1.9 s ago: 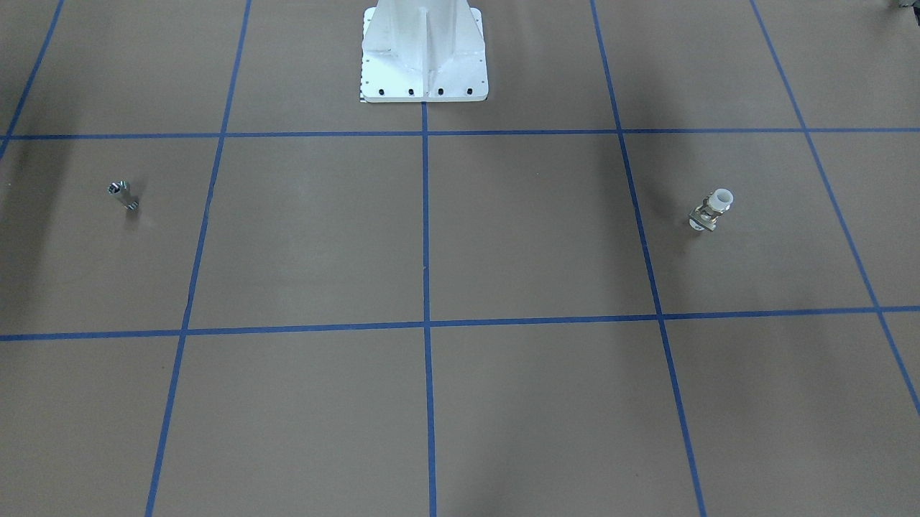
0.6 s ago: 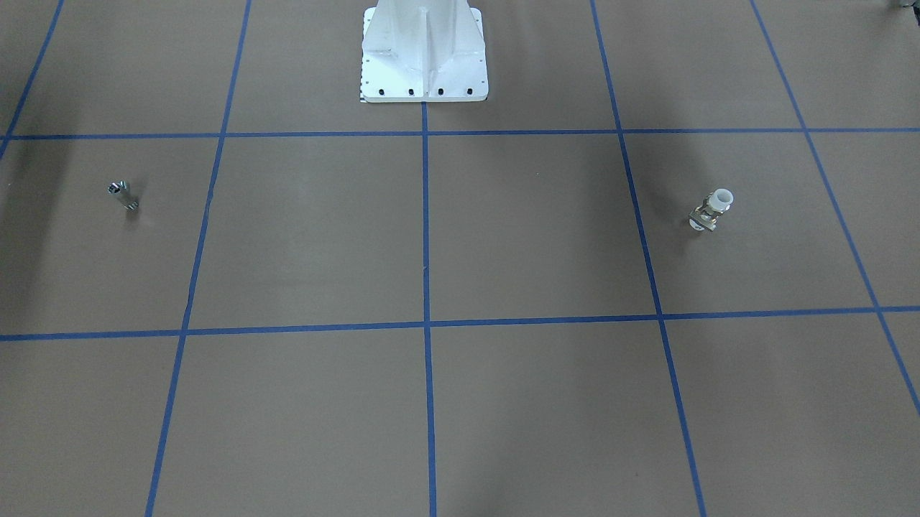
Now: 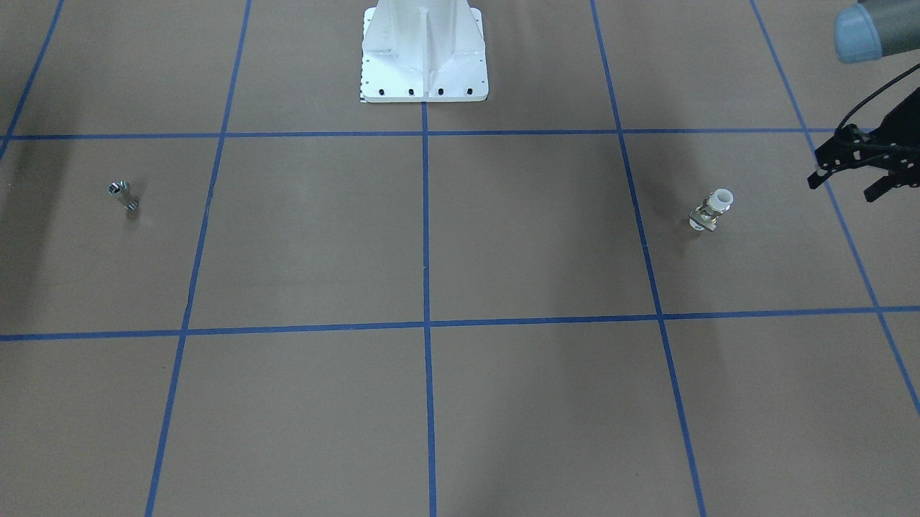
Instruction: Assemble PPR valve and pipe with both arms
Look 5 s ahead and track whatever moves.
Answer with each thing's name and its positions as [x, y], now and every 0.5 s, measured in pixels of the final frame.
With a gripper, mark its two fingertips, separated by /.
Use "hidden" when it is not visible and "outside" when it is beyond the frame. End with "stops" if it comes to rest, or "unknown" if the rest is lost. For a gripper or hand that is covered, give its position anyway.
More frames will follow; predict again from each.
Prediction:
white PPR valve with handle: [710, 210] [710, 210] [710, 210] [710, 210] [710, 210] [694, 206] [666, 200] [591, 207] [490, 220] [406, 232] [418, 237]
robot's left gripper: [865, 199]/[812, 186] [768, 197]/[719, 190] [738, 198]/[689, 192] [737, 203]/[689, 198] [734, 207]/[690, 203] [718, 209]/[696, 207] [698, 196]/[674, 194] [586, 189]/[561, 188] [467, 195]/[443, 198] [420, 227]/[397, 230] [428, 234]/[404, 237]

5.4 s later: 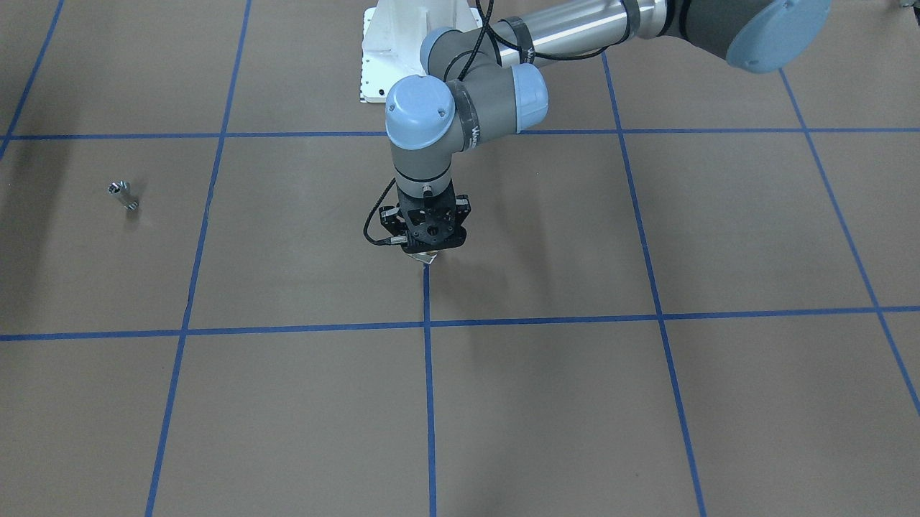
robot's left gripper: [440, 236]/[416, 239] [442, 236]/[415, 238] [450, 232]/[406, 235] [509, 215]/[456, 215] [646, 195]/[589, 184] [824, 192]/[762, 169] [883, 182]/[820, 156] stops
robot's right gripper: outside outside outside outside outside outside [30, 185]/outside [100, 188]/[49, 188] [132, 186]/[83, 187] [150, 186]/[105, 188] [149, 193]/[113, 194]

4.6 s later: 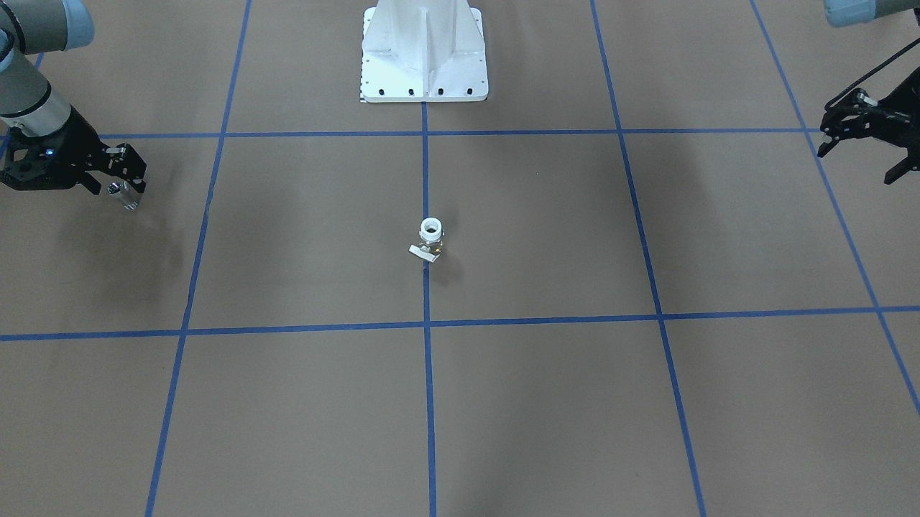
small metal pipe fitting: [124, 195] [125, 194] [127, 193] [168, 192] [245, 192] [322, 192] [364, 192] hidden hidden hidden hidden
robot's left gripper: [883, 180]/[822, 155] [883, 180]/[822, 155] [883, 181]/[822, 156] [900, 176]/[837, 155] outside outside outside stops
robot's right gripper: [150, 187]/[107, 189] [149, 193]/[112, 194] [139, 194]/[125, 195] [155, 197]/[141, 197] [223, 206]/[208, 205] [321, 187]/[305, 185] [400, 199]/[384, 195] [435, 209]/[419, 204] [440, 213]/[424, 208] [441, 219]/[426, 214] [439, 220]/[424, 216]

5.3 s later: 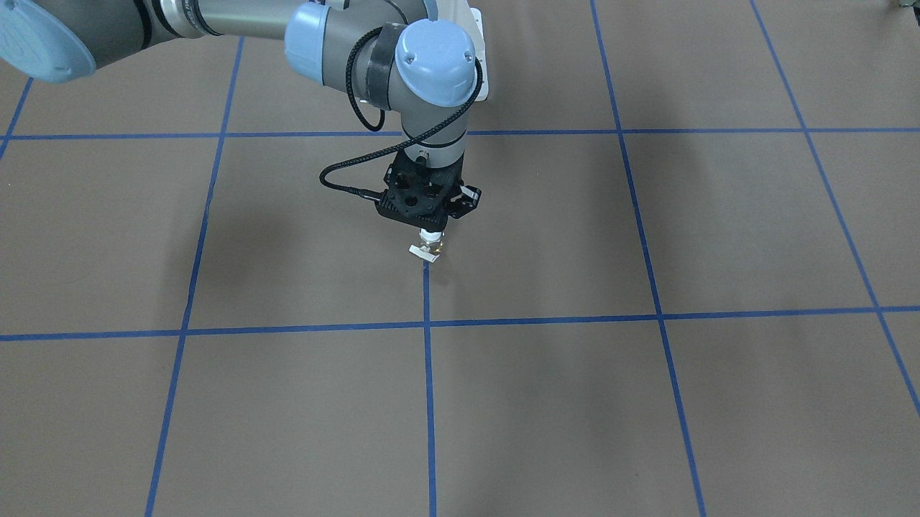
robot's right gripper: [440, 219]/[425, 215] [438, 219]/[423, 215] [438, 220]/[423, 216] [437, 221]/[422, 217] [441, 224]/[415, 217] [448, 229]/[397, 215] [444, 233]/[391, 220] [386, 274]/[325, 262] [199, 326]/[128, 325] outside outside

